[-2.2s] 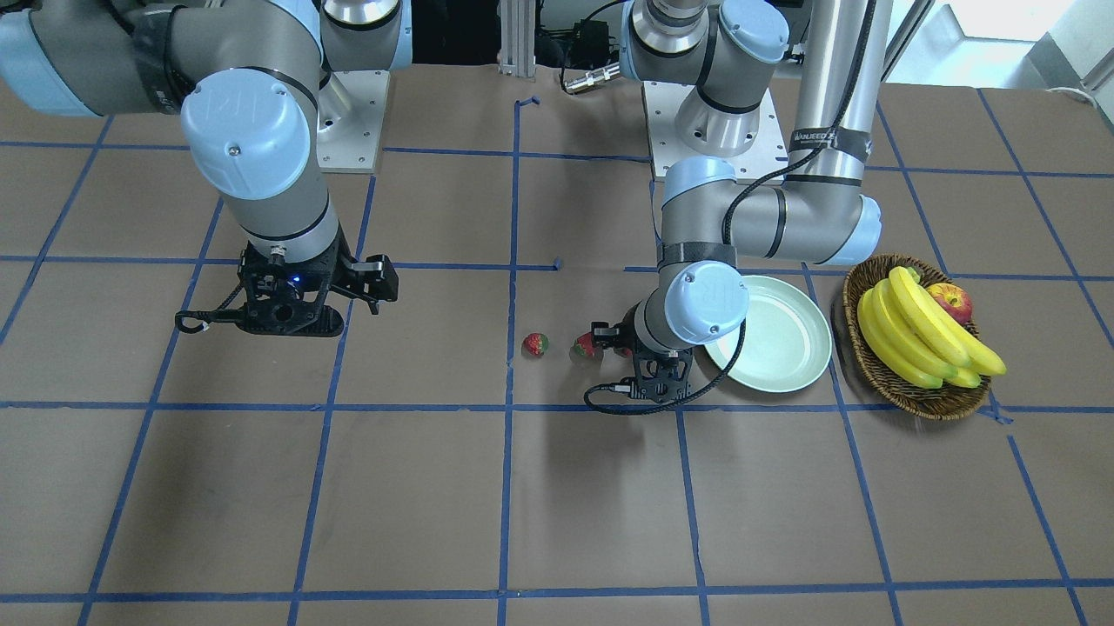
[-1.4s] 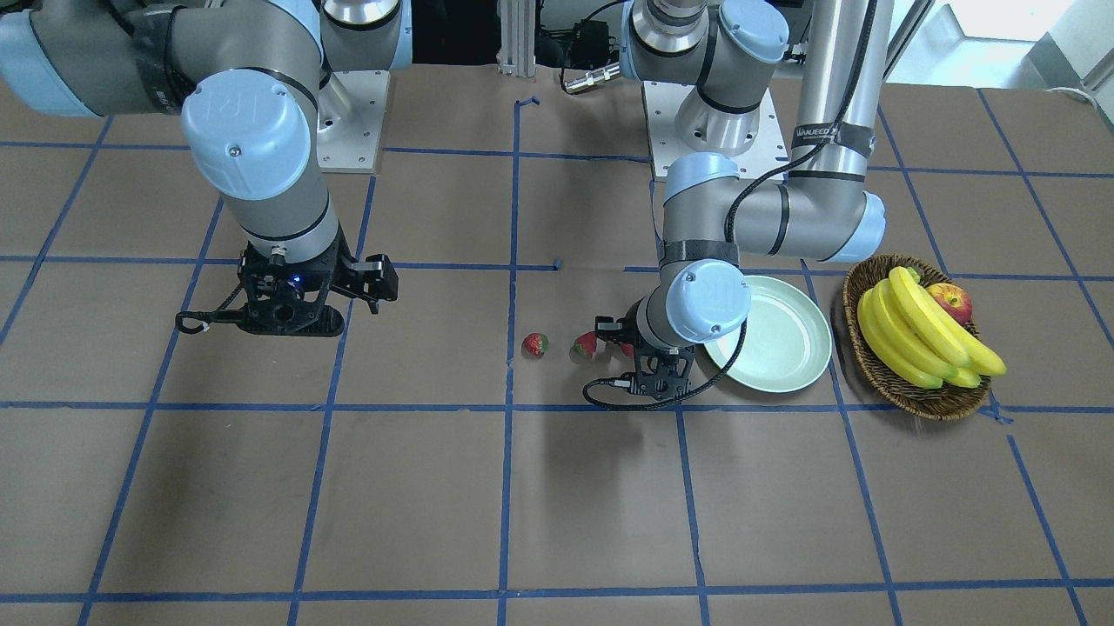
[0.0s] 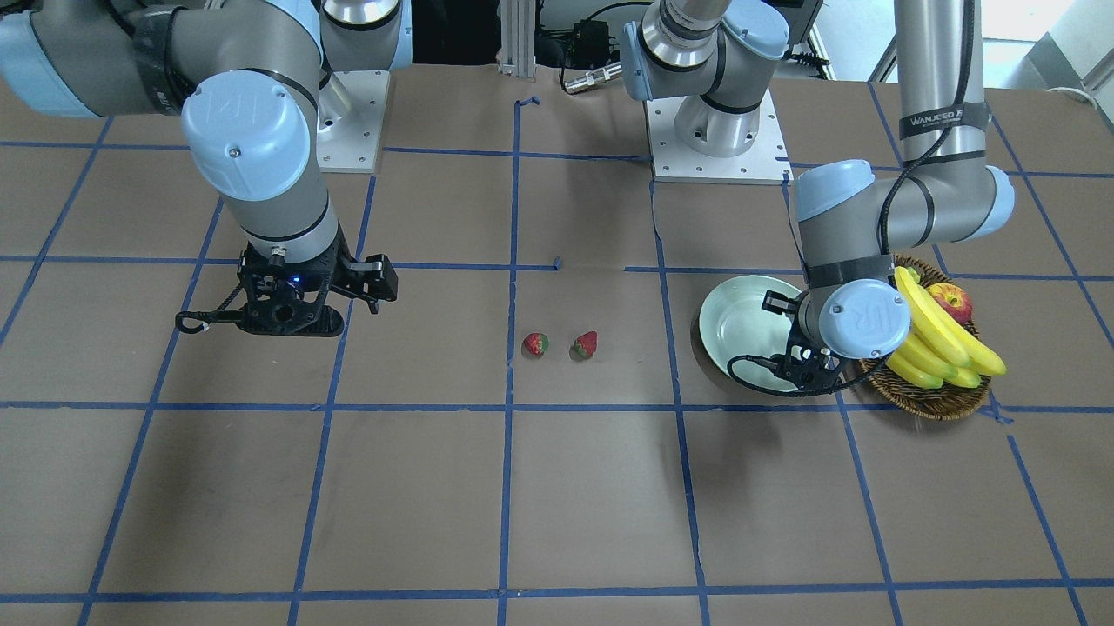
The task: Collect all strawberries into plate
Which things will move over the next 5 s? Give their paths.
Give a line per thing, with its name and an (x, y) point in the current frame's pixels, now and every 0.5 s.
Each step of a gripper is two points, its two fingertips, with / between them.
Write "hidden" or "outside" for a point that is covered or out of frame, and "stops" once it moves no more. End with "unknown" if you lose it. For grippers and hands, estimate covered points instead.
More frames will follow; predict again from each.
robot's left gripper: (809, 313)/(790, 307) (812, 328)/(777, 318) (816, 342)/(753, 326) (736, 342)/(674, 334) (656, 336)/(597, 328) (626, 341)/(574, 332) (612, 344)/(566, 336) (599, 344)/(578, 340) (622, 341)/(601, 337) (700, 329)/(679, 324) (777, 314)/(755, 309)
robot's right gripper: (373, 308)/(297, 305) (373, 308)/(297, 305) (375, 308)/(300, 305) (376, 308)/(301, 305) (375, 308)/(301, 305) (375, 308)/(301, 305) (375, 310)/(301, 308) (375, 312)/(301, 309) (374, 312)/(299, 310) (363, 314)/(288, 310) (345, 317)/(268, 310)

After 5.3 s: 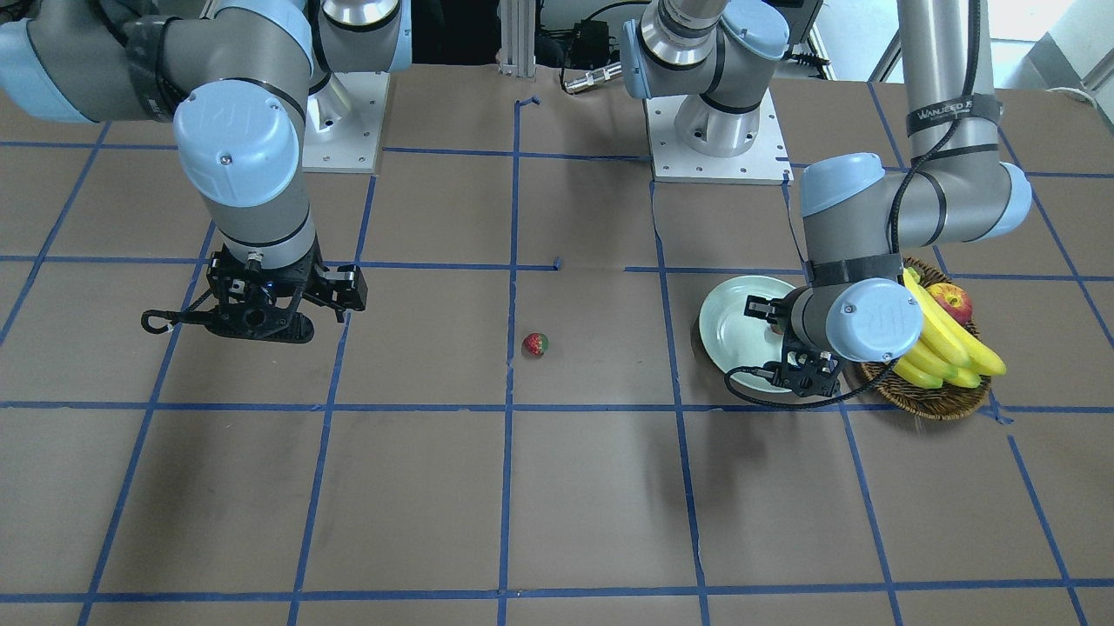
red strawberry: (534, 346) (534, 346) (534, 346) (534, 346) hidden hidden hidden hidden hidden hidden (738, 362)
robot's left gripper: (792, 314)/(764, 309) (811, 327)/(751, 317) (753, 331)/(691, 325) (654, 339)/(593, 334) (592, 352)/(534, 344) (565, 351)/(515, 344) (547, 347)/(527, 345) (576, 356)/(555, 353) (674, 345)/(653, 341) (756, 327)/(735, 322) (783, 329)/(732, 317)

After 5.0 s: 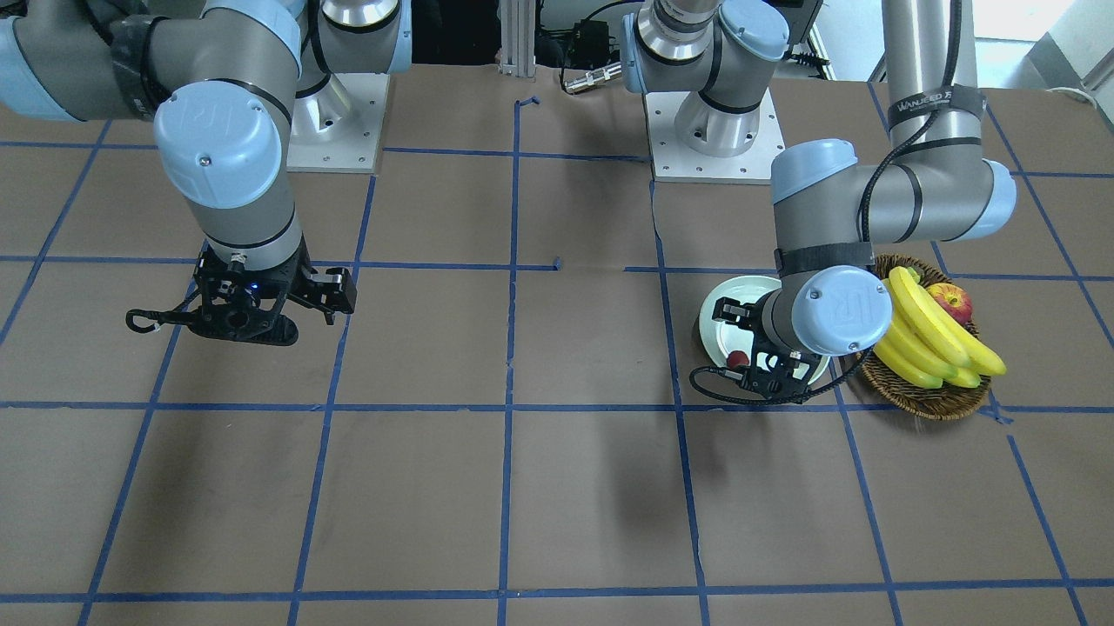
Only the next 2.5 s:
red strawberry: (738, 362) (749, 356) (760, 351) stops
robot's left gripper: (782, 329)/(733, 317) (805, 332)/(738, 322) (789, 312)/(714, 311) (781, 277)/(703, 279) (782, 263)/(704, 266) (780, 260)/(702, 262)
robot's right gripper: (329, 319)/(251, 310) (330, 315)/(251, 306) (326, 270)/(242, 261) (319, 246)/(230, 237) (334, 249)/(246, 242) (346, 249)/(260, 244)

